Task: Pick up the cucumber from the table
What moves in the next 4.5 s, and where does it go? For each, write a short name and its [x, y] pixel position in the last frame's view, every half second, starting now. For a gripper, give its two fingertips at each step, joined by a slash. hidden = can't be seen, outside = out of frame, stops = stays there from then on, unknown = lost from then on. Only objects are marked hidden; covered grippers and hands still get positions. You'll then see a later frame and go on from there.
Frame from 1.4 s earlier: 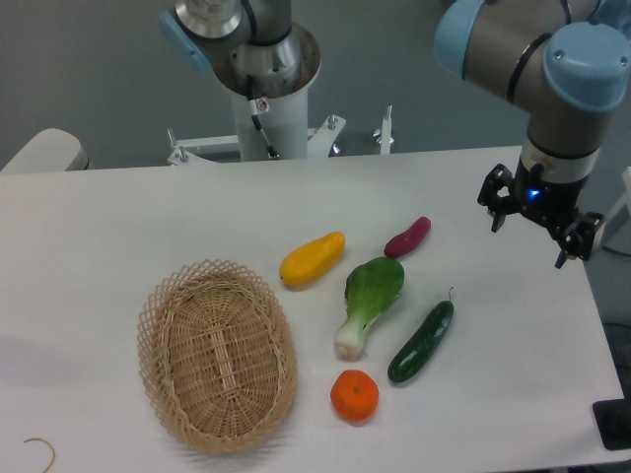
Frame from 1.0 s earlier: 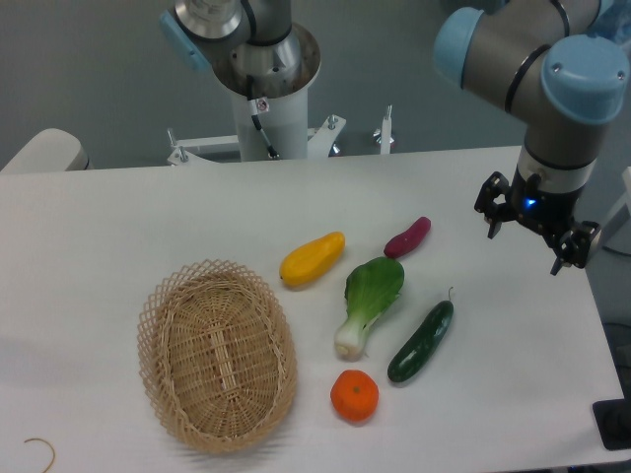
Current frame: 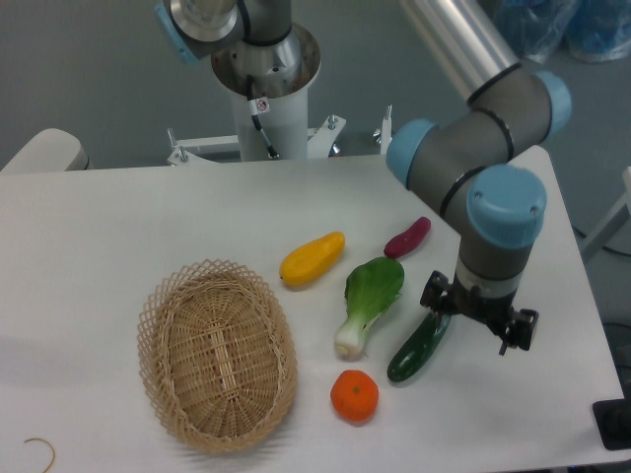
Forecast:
dark green cucumber: [421, 342] [421, 342] [421, 342] [421, 342] [423, 344] [430, 347] [426, 349] [379, 354] [325, 358] [314, 356]
gripper: [499, 349]/[441, 324] [499, 371]/[445, 347] [477, 356]/[426, 333] [464, 348]/[414, 325] [460, 354]/[412, 331] [438, 346]/[433, 343] [454, 343]/[448, 340] [385, 347]/[379, 344] [328, 352]/[322, 349] [323, 348]/[316, 344]

